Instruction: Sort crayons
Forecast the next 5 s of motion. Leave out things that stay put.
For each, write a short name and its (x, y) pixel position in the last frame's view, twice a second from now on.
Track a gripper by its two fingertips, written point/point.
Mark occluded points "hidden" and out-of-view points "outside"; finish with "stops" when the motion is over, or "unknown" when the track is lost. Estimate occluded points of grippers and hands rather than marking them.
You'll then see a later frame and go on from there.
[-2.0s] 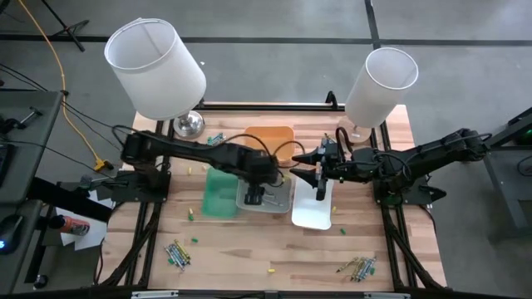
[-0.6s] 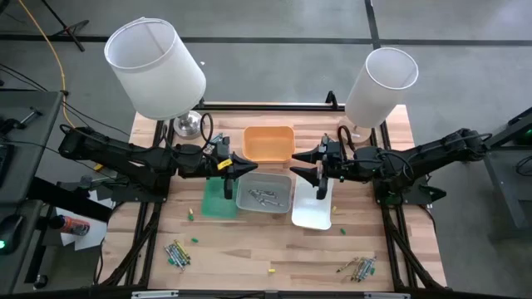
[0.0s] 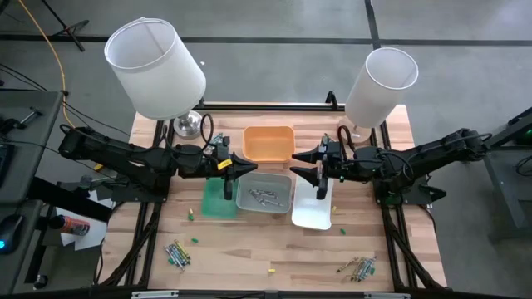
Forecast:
robot's left gripper: (257, 166)/(257, 166) (257, 166)/(257, 166) (257, 166)/(257, 166) (255, 164)/(255, 164) (237, 152)/(237, 152) (235, 135)/(235, 135) (233, 123)/(233, 123) (232, 116)/(232, 116) (230, 111)/(230, 111) stops
robot's right gripper: (291, 168)/(292, 157) (304, 213)/(300, 207) (352, 266)/(354, 256) (325, 231)/(327, 223) (322, 161)/(330, 157) (327, 158)/(335, 152) (325, 155)/(333, 149) (333, 163)/(342, 162) (331, 159)/(340, 156) (333, 161)/(342, 160) (337, 162)/(338, 162)

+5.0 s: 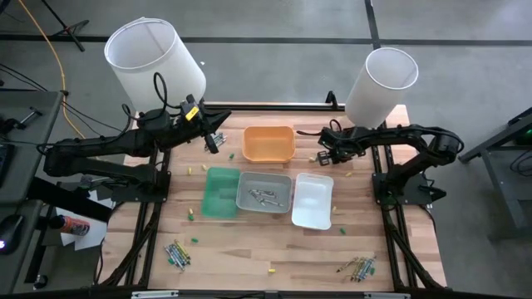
gray crayon: hidden hidden hidden hidden (287, 138) (274, 146) (274, 156) (274, 161) (274, 160) (274, 159) hidden
yellow crayon: hidden (318, 128) (315, 123) (312, 118) stops
robot's left gripper: (231, 111)/(231, 111) (223, 107)/(223, 107) (224, 109)/(224, 109) (224, 109)/(224, 109) (237, 132)/(237, 132) (242, 141)/(242, 141) (244, 150)/(244, 150) (243, 147)/(243, 147) stops
robot's right gripper: (337, 162)/(338, 162) (336, 163)/(336, 163) (329, 158)/(329, 158) (299, 133)/(299, 133) (283, 154)/(283, 154) (277, 154)/(277, 154) (277, 161)/(277, 161) (277, 167)/(277, 167) (277, 166)/(277, 166) (269, 179)/(269, 179) (270, 189)/(270, 189)

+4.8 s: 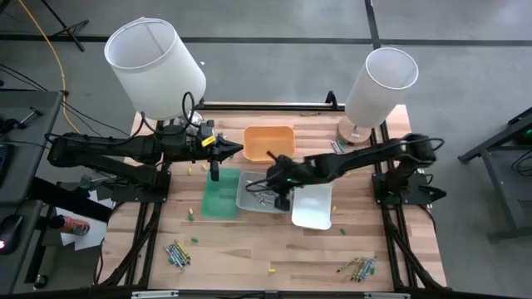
robot's left gripper: (243, 146)/(243, 146) (243, 146)/(243, 146) (243, 146)/(243, 146) (243, 146)/(243, 146) (243, 145)/(243, 145) (243, 144)/(243, 144) (243, 144)/(243, 145) (226, 131)/(229, 134) (212, 146)/(218, 151) (216, 149)/(221, 154) (217, 146)/(221, 151)
robot's right gripper: (268, 187)/(268, 187) (271, 190)/(271, 190) (270, 193)/(272, 188) (278, 182)/(280, 174) (290, 164)/(292, 158) (292, 160)/(293, 154) stops

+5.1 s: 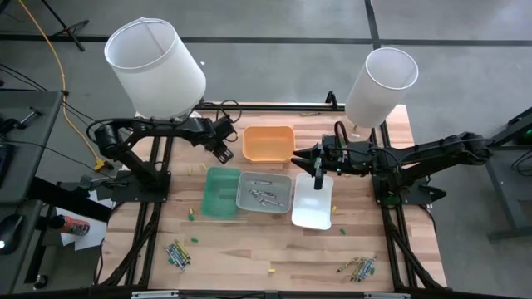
gray crayon: hidden hidden hidden hidden hidden hidden (251, 168) hidden hidden hidden (265, 186)
robot's left gripper: (216, 145)/(220, 150) (216, 148)/(220, 152) (217, 152)/(218, 152) (218, 153)/(218, 153) (238, 139)/(238, 139) (251, 163)/(251, 163) (253, 166)/(253, 166) (260, 172)/(260, 172) (266, 189)/(266, 189) (264, 187)/(264, 188) (256, 178)/(256, 186)

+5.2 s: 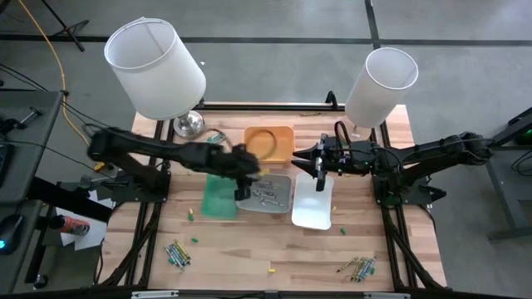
robot's left gripper: (256, 171)/(256, 179) (241, 162)/(241, 169) (238, 157)/(239, 163) (238, 157)/(239, 163) (238, 156)/(239, 162) (238, 156)/(239, 162) (238, 155)/(239, 161) (238, 154)/(239, 160) (237, 153)/(239, 159) (229, 147)/(230, 153) (228, 145)/(229, 152)
robot's right gripper: (292, 161)/(293, 155) (292, 160)/(293, 154) (292, 160)/(293, 154) (296, 149)/(295, 144) (293, 146)/(295, 143) (328, 157)/(335, 156) (334, 156)/(340, 156) (333, 159)/(339, 158) (335, 161)/(336, 161) (323, 153)/(323, 153) (297, 153)/(297, 153)

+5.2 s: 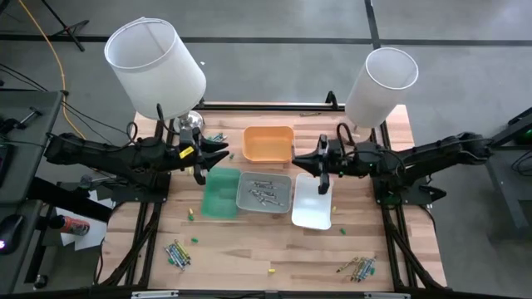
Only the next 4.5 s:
gray crayon: (293, 154) (275, 174) hidden hidden hidden (260, 184) stops
robot's left gripper: (228, 145)/(229, 152) (228, 145)/(229, 152) (228, 145)/(229, 152) (228, 145)/(229, 152) (228, 145)/(229, 152) (228, 143)/(229, 149) (216, 136)/(221, 140) (219, 140)/(223, 145) stops
robot's right gripper: (293, 159)/(293, 159) (276, 177)/(276, 177) (268, 194)/(268, 194) (269, 194)/(269, 193) (274, 195)/(275, 184) (301, 197)/(304, 187) (303, 184)/(308, 176) (301, 180)/(306, 172) stops

